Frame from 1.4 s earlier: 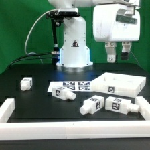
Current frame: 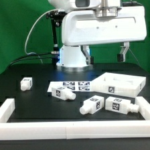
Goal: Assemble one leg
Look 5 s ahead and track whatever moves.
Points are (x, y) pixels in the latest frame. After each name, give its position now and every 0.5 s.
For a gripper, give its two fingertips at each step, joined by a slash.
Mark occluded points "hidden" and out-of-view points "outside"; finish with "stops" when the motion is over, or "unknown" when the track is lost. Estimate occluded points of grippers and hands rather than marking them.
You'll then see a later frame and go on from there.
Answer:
white table leg: (92, 105) (92, 105) (92, 105) (92, 105) (92, 105) (93, 105) (65, 100) (43, 106) (39, 110) stops
gripper: (93, 64)/(118, 61) (86, 77)/(112, 75) (87, 82)/(112, 80) (79, 100)/(101, 101) (82, 106)/(104, 107) (88, 106)/(99, 107) (58, 100)/(69, 99) (31, 110)/(42, 110) (28, 111)/(49, 110) (35, 93)/(61, 90) (53, 93)/(77, 88)

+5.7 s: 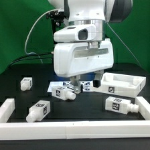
white table leg: (120, 105) (120, 105) (120, 105) (120, 105) (118, 104) (100, 91) (84, 83) (66, 83) (49, 86) (35, 90) (33, 94)
gripper: (80, 92)/(95, 87) (103, 93)/(115, 89) (113, 95)/(124, 91) (115, 108)/(126, 102) (117, 105)/(122, 103) (89, 85)/(95, 84) (90, 87)/(96, 86) (53, 74)/(61, 73) (40, 78)/(48, 77) (30, 91)/(38, 89) (25, 92)/(43, 88)

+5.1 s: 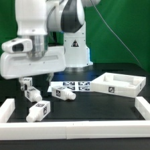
white square tabletop: (119, 85) (119, 85) (119, 85) (119, 85) (119, 85) (119, 85) (120, 85) (122, 85) (126, 84) (124, 82) (118, 80)
gripper: (27, 89)/(45, 85) (56, 77)/(76, 76) (56, 77)/(76, 75) (75, 70)/(95, 70) (78, 71)/(97, 71) (90, 73)/(108, 74) (95, 79)/(112, 80) (98, 83)/(116, 85) (105, 84)/(108, 84) (94, 74)/(96, 74) (91, 75)/(92, 75)

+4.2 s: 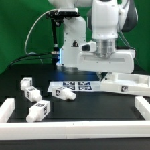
white square tabletop: (128, 84) (121, 81) (115, 78) (112, 83) (111, 92) (112, 97) (113, 101) (115, 110) (114, 112) stops
gripper: (103, 82)/(105, 82) (89, 72)/(90, 72) (89, 75)/(91, 75) (73, 88)/(74, 87) (77, 89)/(79, 89) (80, 101)/(82, 101) (79, 102)/(82, 102) (81, 112)/(83, 112) (81, 116)/(83, 116) (72, 102)/(93, 102) (69, 79)/(92, 78)

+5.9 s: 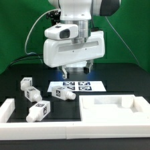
white table leg: (63, 93) (63, 93) (63, 93) (63, 93) (64, 93) (64, 93) (63, 93) (73, 85) (79, 80) (80, 80) (81, 81)
gripper: (68, 78)/(85, 73) (50, 92)/(66, 88) (50, 92)/(66, 88) (50, 92)/(66, 88) (54, 90)/(69, 85) (54, 95)/(68, 90) (58, 93)/(64, 91) (76, 82)/(81, 80) (78, 80)/(79, 78) (81, 79)/(78, 77) (85, 80)/(79, 79)

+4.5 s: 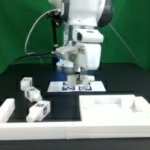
white table leg: (80, 80) (81, 81) (82, 81) (88, 88) stops
gripper: (81, 79)/(78, 77) (85, 80)/(79, 79) (87, 80)/(80, 79) (92, 87)/(85, 86) (93, 87)/(84, 86) (92, 78)/(77, 75) (91, 79)/(87, 75) (87, 79)/(94, 75) (85, 78)/(98, 76) (79, 79)/(99, 78) (79, 80)/(98, 80)

